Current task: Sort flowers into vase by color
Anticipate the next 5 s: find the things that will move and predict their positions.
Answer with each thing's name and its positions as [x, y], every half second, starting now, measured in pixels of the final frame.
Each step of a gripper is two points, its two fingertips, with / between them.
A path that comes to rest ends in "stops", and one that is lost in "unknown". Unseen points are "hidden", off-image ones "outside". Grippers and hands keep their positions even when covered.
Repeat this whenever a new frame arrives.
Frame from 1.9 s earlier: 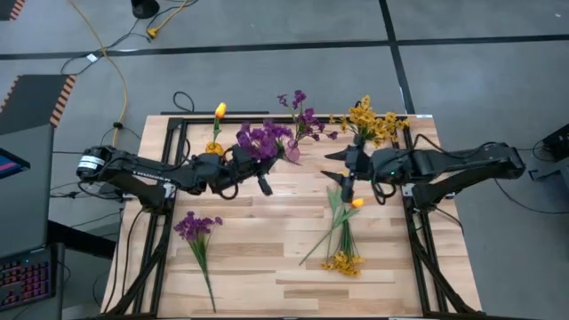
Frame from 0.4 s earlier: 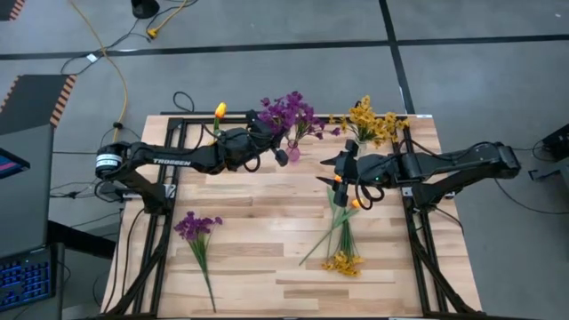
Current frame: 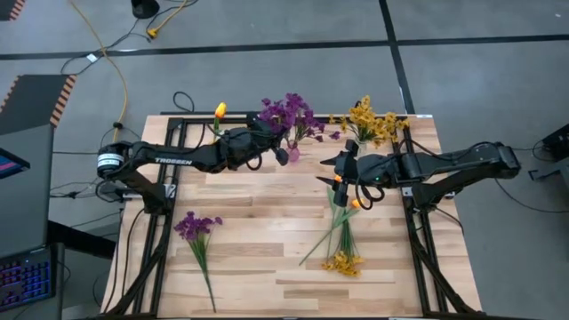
robot's left gripper: [290, 125]/[290, 126] [292, 127]/[294, 130] [288, 125]/[296, 135] [280, 124]/[289, 135] [263, 123]/[272, 135] [260, 124]/[268, 136] [237, 153]/[243, 164] [219, 202]/[226, 209] [197, 230]/[209, 234] [191, 244]/[205, 249] [194, 251]/[208, 256]

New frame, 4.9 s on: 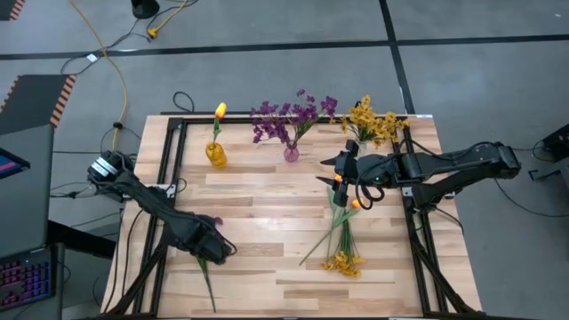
purple flower bunch: [199, 249] [199, 249] [199, 249] [200, 249] [200, 249] [204, 249] [232, 239] [274, 222] [292, 177] [292, 151] [288, 137]
robot's left gripper: [193, 249]/[207, 254] [194, 252]/[208, 255] [197, 250]/[211, 253] [194, 253]/[208, 254] [195, 250]/[208, 251] [203, 250]/[207, 251] [224, 246]/[224, 246] [275, 225]/[275, 225] [297, 182]/[298, 182] [297, 153]/[298, 153] [294, 134]/[295, 134]
robot's right gripper: [318, 178]/[322, 163] [318, 178]/[322, 163] [318, 178]/[322, 163] [318, 178]/[322, 163] [318, 178]/[322, 163] [318, 178]/[322, 163] [329, 180]/[333, 164] [340, 179]/[343, 163] [340, 179]/[343, 164] [339, 180]/[342, 165] [333, 180]/[336, 165]

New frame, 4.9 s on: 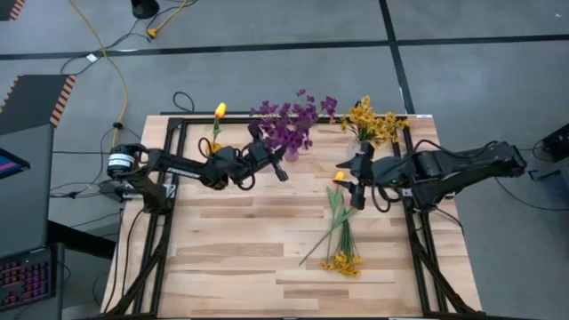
purple flower bunch: [306, 120] [306, 120] [306, 120] [300, 114] [300, 114] [301, 111] [304, 114] [316, 132] [315, 129] [310, 122] [310, 122]
purple flower bunch: [288, 138] [290, 133] [293, 129] [294, 135] [295, 134] [298, 137] [299, 137] [295, 128] [289, 124] [284, 124] [284, 124]
robot's left gripper: [295, 136]/[295, 137] [299, 134]/[299, 134] [301, 128]/[301, 128] [301, 131]/[301, 132] [300, 132]/[301, 132] [301, 135]/[302, 136] [302, 135]/[303, 136] [297, 130]/[297, 131] [293, 125]/[294, 126] stops

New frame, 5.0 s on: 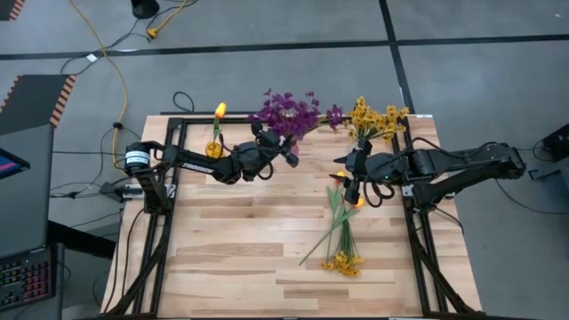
robot's left gripper: [291, 125]/[296, 129] [289, 123]/[299, 132] [288, 124]/[298, 134] [282, 120]/[293, 130] [278, 118]/[289, 128] [278, 122]/[288, 134] [276, 126]/[285, 138] [272, 128]/[280, 140] [270, 129]/[278, 141] [264, 129]/[272, 142] [253, 130]/[261, 142]

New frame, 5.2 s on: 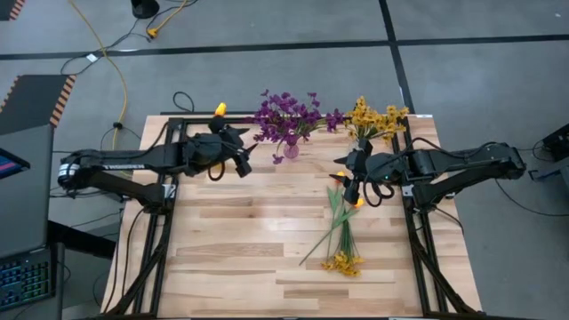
yellow tulip: [334, 211] [334, 211] [334, 211] [334, 211] [334, 211] [333, 211] [333, 212] [326, 211] [325, 205] [302, 212] [285, 210]
yellow tulip: [335, 228] [335, 228] [335, 228] [335, 228] [335, 228] [334, 228] [344, 225] stops
yellow daisy bunch: [344, 244] [344, 244] [344, 244] [344, 244] [344, 244] [344, 244] [368, 239] [373, 238] stops
robot's left gripper: [249, 130]/[257, 143] [245, 145]/[250, 159] [250, 179]/[252, 194] [259, 194]/[260, 208] [265, 200]/[266, 214] [267, 200]/[268, 214] [267, 201]/[268, 214] [266, 205]/[266, 219] [249, 202]/[249, 217] [260, 206]/[260, 220] [278, 204]/[280, 219]
robot's right gripper: [330, 176]/[335, 161] [335, 181]/[341, 169] [332, 199]/[339, 188] [329, 206]/[340, 199] [330, 210]/[341, 204] [330, 212]/[340, 207] [333, 211]/[335, 210] [324, 212]/[326, 210] [326, 209]/[328, 206] [302, 217]/[303, 214] [284, 217]/[284, 213]

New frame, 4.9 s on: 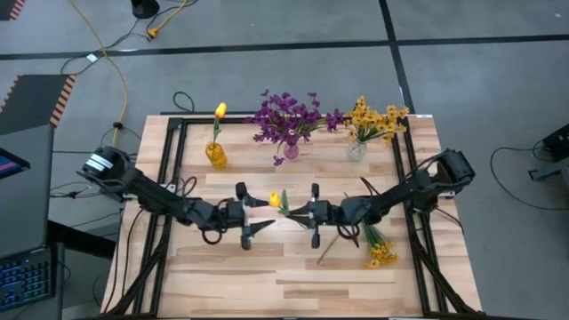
yellow tulip: [286, 210] [278, 211] [278, 211] [276, 208] [252, 189] [207, 155] [185, 138] [184, 134] [186, 130] [189, 127] [196, 127]
robot's left gripper: [273, 205]/[275, 220] [287, 205]/[290, 218] [288, 209]/[289, 213] [288, 210]/[288, 211] [267, 190]/[268, 191] [212, 147]/[213, 148] [191, 134]/[192, 135] [192, 131]/[192, 131] [191, 124]/[192, 125] [196, 123]/[197, 124] [201, 123]/[202, 123]
robot's right gripper: [286, 216]/[286, 213] [281, 217]/[281, 214] [281, 217]/[281, 214] [281, 218]/[281, 212] [287, 217]/[288, 203] [295, 213]/[296, 199] stops

